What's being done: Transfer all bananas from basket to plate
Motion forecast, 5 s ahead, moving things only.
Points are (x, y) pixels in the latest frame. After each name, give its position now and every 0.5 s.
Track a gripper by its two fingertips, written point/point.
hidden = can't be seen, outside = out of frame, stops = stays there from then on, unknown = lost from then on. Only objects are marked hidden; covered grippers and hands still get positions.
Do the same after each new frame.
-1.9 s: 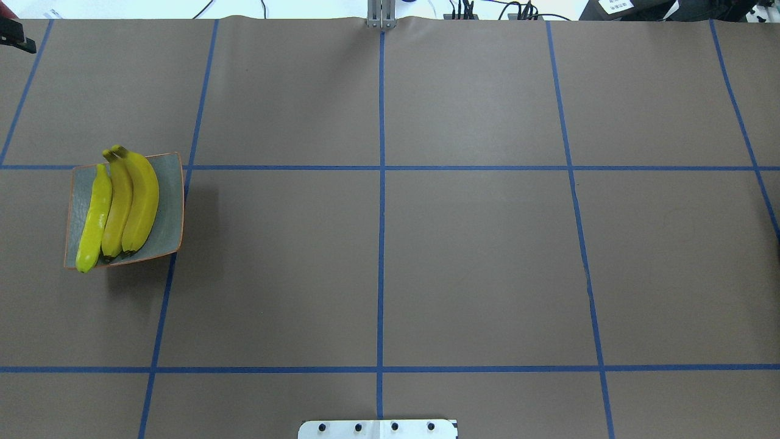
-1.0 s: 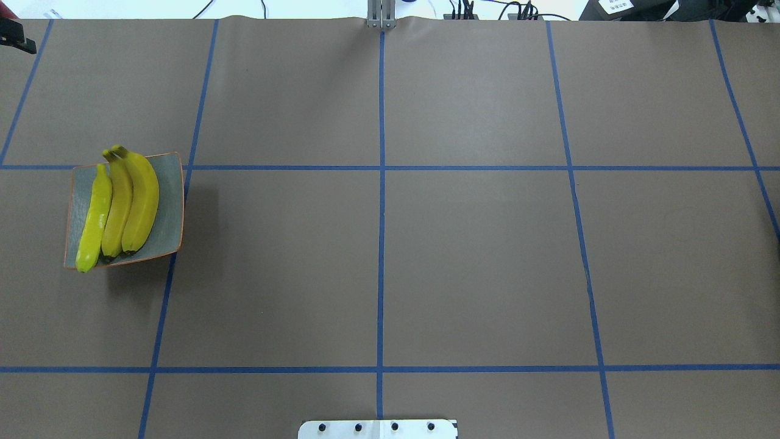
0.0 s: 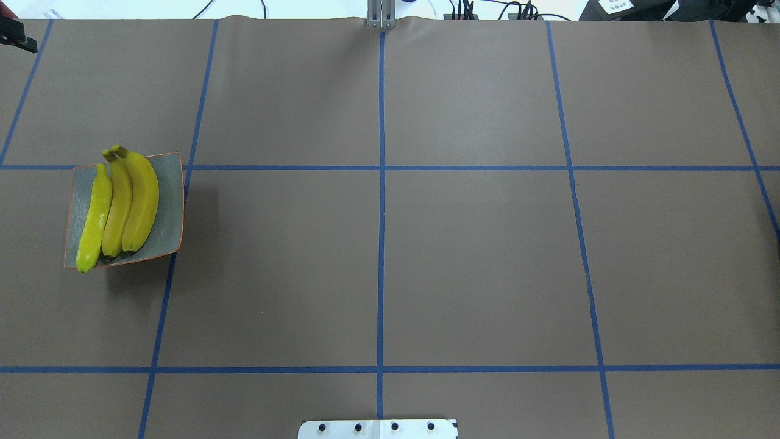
yellow banana: hidden hidden hidden hidden (717, 80) (649, 68) (573, 73) (491, 107) (439, 125) (418, 128) (413, 126)
robot's left gripper: outside/(33, 48) outside/(33, 48) outside/(35, 53) outside/(41, 57) (32, 67)/(76, 60) (156, 75)/(197, 60) (242, 75)/(281, 54) (313, 111)/(349, 89) (355, 128)/(390, 102) (373, 128)/(409, 102) (380, 122)/(417, 95)
robot's right gripper: outside outside outside outside (769, 109)/outside (657, 74)/(671, 79) (567, 95)/(583, 102) (476, 139)/(494, 145) (430, 153)/(449, 160) (416, 155)/(435, 162) (412, 154)/(431, 161)

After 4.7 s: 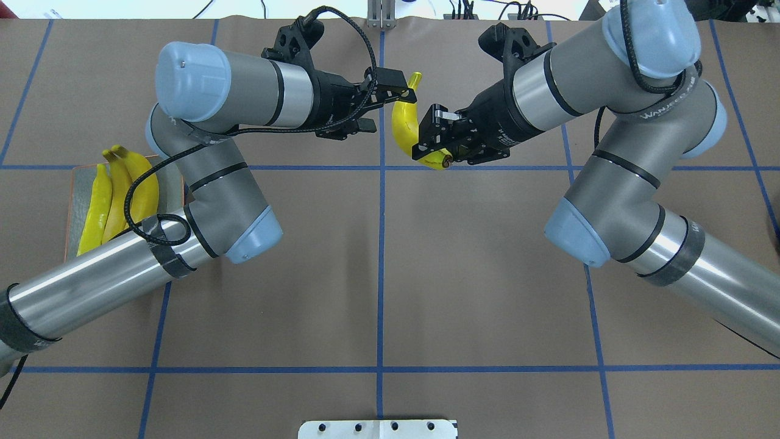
yellow banana: (414, 127) (412, 126) (412, 126) (411, 128) (410, 130) (407, 132) (384, 137) (321, 146) (252, 154) (169, 161) (159, 164)
robot's left gripper: (376, 125)/(413, 98) (383, 125)/(420, 98) (386, 129)/(423, 104) (390, 130)/(421, 107) (399, 132)/(415, 119) (398, 135)/(413, 122) (383, 136)/(398, 124) (316, 147)/(331, 139) (235, 153)/(248, 148) (173, 152)/(185, 148) (161, 152)/(174, 151)
robot's right gripper: (414, 155)/(433, 161) (412, 154)/(431, 161) (411, 154)/(430, 161) (410, 155)/(429, 162) (408, 152)/(431, 160) (401, 142)/(447, 159) (412, 134)/(457, 152) (476, 111)/(518, 126) (525, 116)/(569, 121) (545, 124)/(590, 126) (544, 126)/(588, 128)

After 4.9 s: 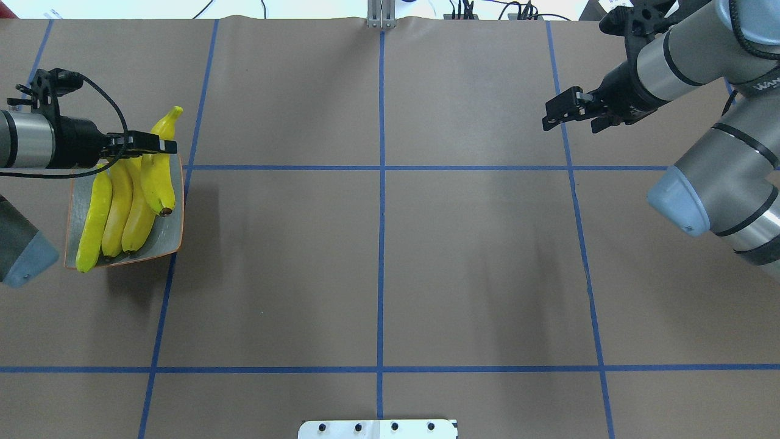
yellow banana: (160, 162) (156, 170) (158, 189) (164, 200) stops
robot's left gripper: (164, 150)/(177, 147) (162, 159)/(175, 158) (163, 171)/(176, 172) (161, 176)/(175, 177) (150, 175)/(179, 178) (146, 160)/(175, 165) (101, 125)/(136, 133) outside/(20, 98) outside outside outside
robot's right gripper: (544, 126)/(589, 128) (544, 126)/(588, 128) (544, 127)/(589, 129) (544, 127)/(589, 129) (545, 127)/(589, 129) (555, 128)/(599, 130) (620, 115)/(665, 116) (717, 127)/(765, 114) outside outside outside

